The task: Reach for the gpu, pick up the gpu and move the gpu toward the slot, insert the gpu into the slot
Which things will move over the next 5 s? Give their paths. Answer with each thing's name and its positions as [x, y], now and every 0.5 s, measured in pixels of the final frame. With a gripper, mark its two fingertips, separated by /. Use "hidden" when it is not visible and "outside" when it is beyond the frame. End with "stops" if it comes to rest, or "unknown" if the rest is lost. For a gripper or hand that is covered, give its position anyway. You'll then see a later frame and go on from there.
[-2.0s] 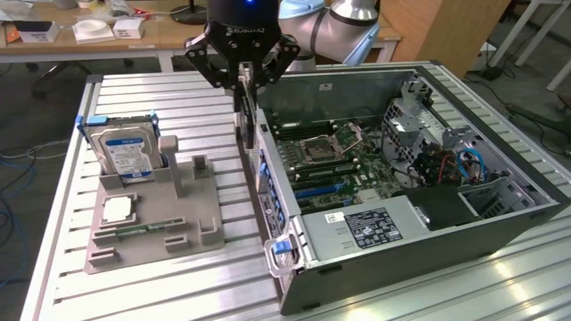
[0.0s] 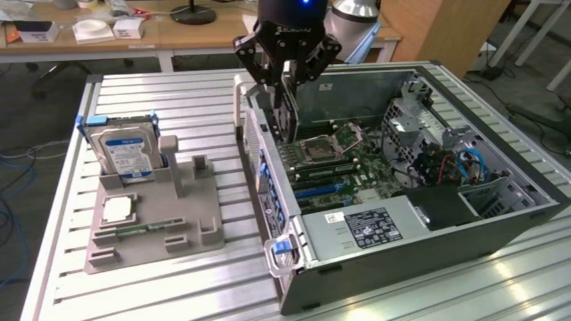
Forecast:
graphics card: [286, 97] [294, 97] [301, 96] [308, 95] [315, 95] [322, 94] [329, 93] [336, 92] [343, 91] [349, 90] [352, 90]
gripper: [287, 106]/[276, 107] [295, 105]/[283, 106] [302, 104]/[291, 105] [307, 104]/[296, 105] [313, 103]/[302, 104] [322, 102]/[312, 103] [332, 101]/[321, 102] [339, 100]/[329, 101] [345, 100]/[335, 101] [352, 99]/[342, 100] [355, 99]/[345, 100]

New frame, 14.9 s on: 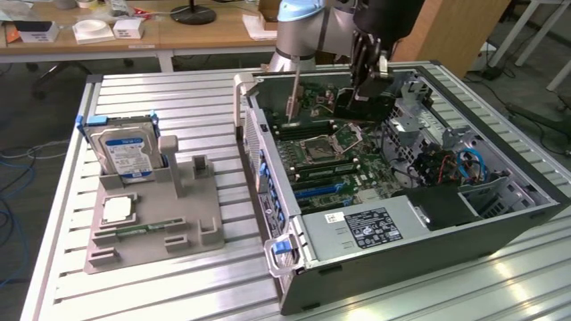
graphics card: [342, 102] [342, 104] [342, 107] [342, 109] [343, 111] [343, 113] [341, 117] [340, 121] [338, 126] [336, 130] [334, 135]
gripper: [352, 103]/[354, 110] [350, 105]/[354, 112] [349, 106]/[354, 113] [349, 108]/[354, 115] [351, 110]/[356, 117] [351, 112]/[356, 118] [351, 115]/[355, 122] [349, 119]/[354, 126] [349, 122]/[354, 129] [345, 127]/[350, 133] [342, 131]/[346, 138]

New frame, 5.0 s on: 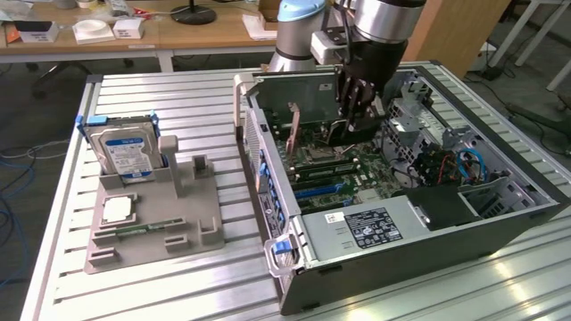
graphics card: [334, 135] [333, 138] [332, 142] [331, 145] [331, 149] [330, 152] [329, 156] [327, 160] [326, 164] [325, 167] [325, 168]
gripper: [342, 131]/[346, 138] [343, 136]/[347, 142] [344, 137]/[348, 144] [342, 141]/[346, 148] [339, 145]/[343, 152] [338, 149]/[342, 156] [338, 153]/[342, 160] [337, 157]/[341, 163] [335, 160]/[339, 167] [334, 163]/[337, 170] [333, 164]/[337, 171]

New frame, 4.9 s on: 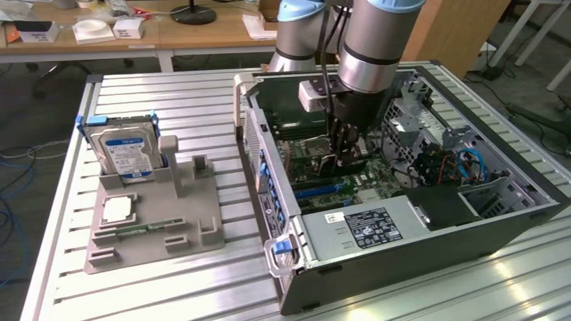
graphics card: [325, 168] [324, 170] [322, 172] [319, 176] stops

